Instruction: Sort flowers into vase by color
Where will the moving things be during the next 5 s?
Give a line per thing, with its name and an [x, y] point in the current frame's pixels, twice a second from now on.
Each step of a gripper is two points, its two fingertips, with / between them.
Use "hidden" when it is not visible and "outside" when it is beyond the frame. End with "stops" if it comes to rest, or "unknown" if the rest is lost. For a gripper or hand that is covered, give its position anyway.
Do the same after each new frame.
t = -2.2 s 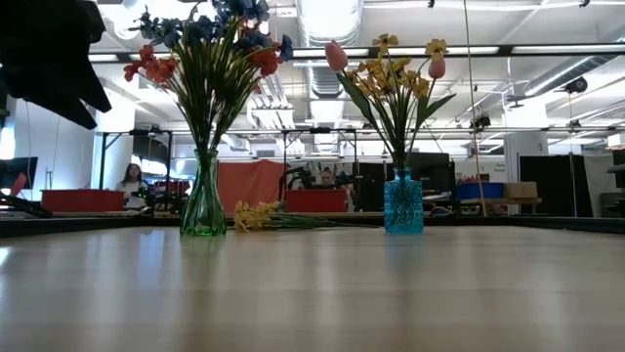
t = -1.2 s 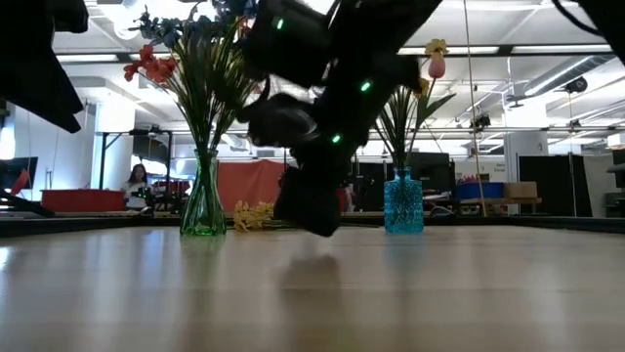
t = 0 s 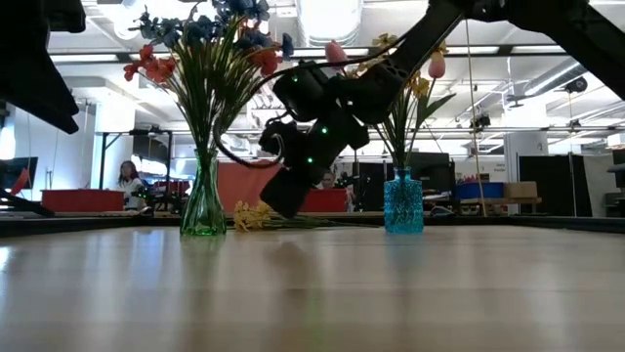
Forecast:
yellow flower bunch: [285, 217] [285, 217] [285, 218] [282, 219] [279, 218] [268, 219] [256, 220] [271, 221] [296, 222] [317, 222] [317, 222]
robot's right gripper: [285, 194]/[286, 192] [285, 205]/[287, 203] [290, 213]/[292, 211] [288, 214]/[289, 213] [283, 202]/[284, 200] [302, 227]/[304, 226] [289, 222]/[291, 221] [299, 221]/[301, 220] [340, 229]/[341, 227] [350, 194]/[351, 193] [343, 150]/[344, 150]

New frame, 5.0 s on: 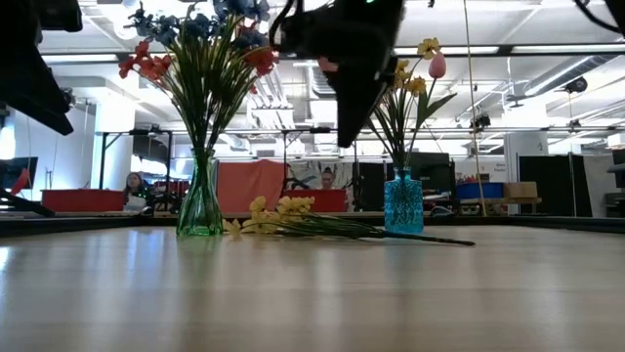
yellow flower bunch: [317, 222] [317, 222] [317, 222] [317, 222] [314, 218] [325, 173] [350, 42] [392, 12] [378, 6] [354, 5] [354, 7]
robot's left gripper: [69, 132]/[65, 114] [69, 130]/[65, 109] [70, 130]/[65, 107] [70, 129]/[65, 106] [70, 129]/[65, 106] [71, 129]/[66, 104] [118, 64]/[89, 6] outside outside outside outside
robot's right gripper: [343, 150]/[344, 150] [389, 158]/[390, 158] [348, 175]/[357, 177] [328, 226]/[351, 218] [344, 269]/[352, 266] [353, 199]/[354, 199] [347, 42]/[347, 43] outside outside outside outside

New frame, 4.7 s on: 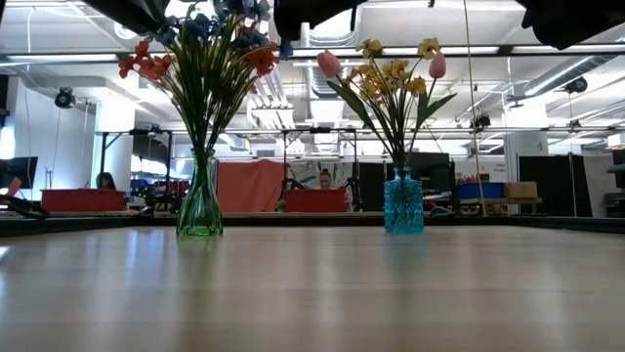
yellow flower bunch: [355, 6] [353, 8] [325, 10] [320, 15] [315, 20] [392, 24] [422, 41] [421, 53] [418, 58] [414, 63] [407, 68]
robot's left gripper: outside outside outside [363, 3]/[363, 3] [360, 5]/[362, 3] [327, 22]/outside outside outside outside outside outside
robot's right gripper: outside outside outside outside outside [373, 16]/[373, 16] [411, 58]/[411, 58] [413, 70]/[413, 70] [406, 85]/[406, 85] [405, 88]/[405, 88] [394, 94]/[394, 94]

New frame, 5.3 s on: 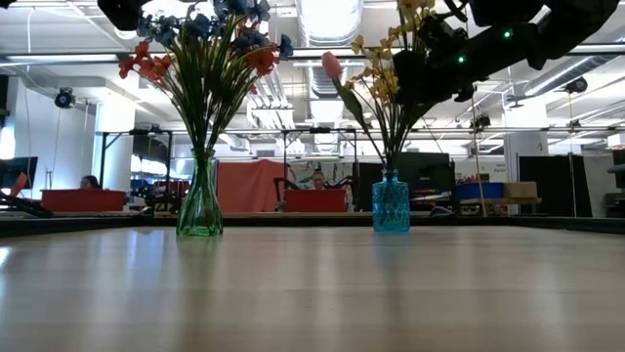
robot's left gripper: outside outside outside outside outside [344, 98]/[375, 100] [411, 149]/[440, 144] [399, 151]/[427, 144] [362, 156]/[407, 143] [359, 142]/[418, 136] [375, 177]/[425, 177]

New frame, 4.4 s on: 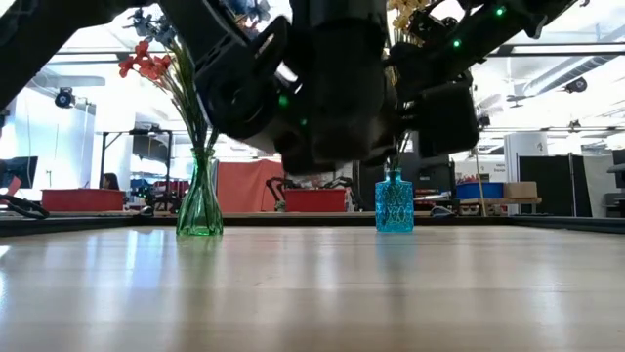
yellow flower bunch: [402, 63] [403, 64] [403, 65] [403, 65] [403, 66] [403, 66] [403, 67] [402, 68] [399, 72] [396, 76] [392, 77]
robot's left gripper: [352, 152]/[410, 140] [379, 175]/[430, 177] [373, 183]/[415, 182] [365, 190]/[405, 189] [375, 193]/[419, 193] [376, 197]/[418, 198] [387, 200]/[429, 202] [391, 200]/[424, 201] [390, 207]/[422, 206] stops
robot's right gripper: [388, 100]/[396, 101] [388, 100]/[397, 101] [390, 104]/[399, 105] [391, 105]/[400, 106] [392, 107]/[401, 108] [392, 108]/[401, 108] [394, 110]/[402, 110] [395, 112]/[404, 112] [394, 108]/[402, 109] [405, 119]/[405, 119] [408, 128]/[408, 128]

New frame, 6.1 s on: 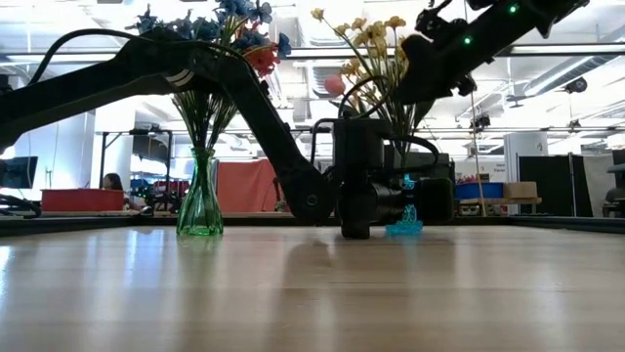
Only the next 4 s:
yellow flower bunch: [381, 78] [386, 83] [391, 88] [396, 90] [398, 90] [399, 89] [404, 88] stops
robot's left gripper: [388, 210]/[420, 210] [388, 211]/[420, 211] [388, 211]/[420, 211] [388, 211]/[422, 211] [386, 211]/[424, 211] [387, 204]/[426, 207] [392, 187]/[433, 190] [391, 171]/[433, 175] [394, 139]/[442, 141]
robot's right gripper: [392, 103]/[403, 105] [394, 97]/[395, 97] [400, 109]/[400, 109] [406, 119]/[406, 119] [406, 118]/[408, 118] [404, 115]/[416, 115] [418, 105]/[432, 107] [426, 101]/[439, 106] [440, 85]/[450, 93]

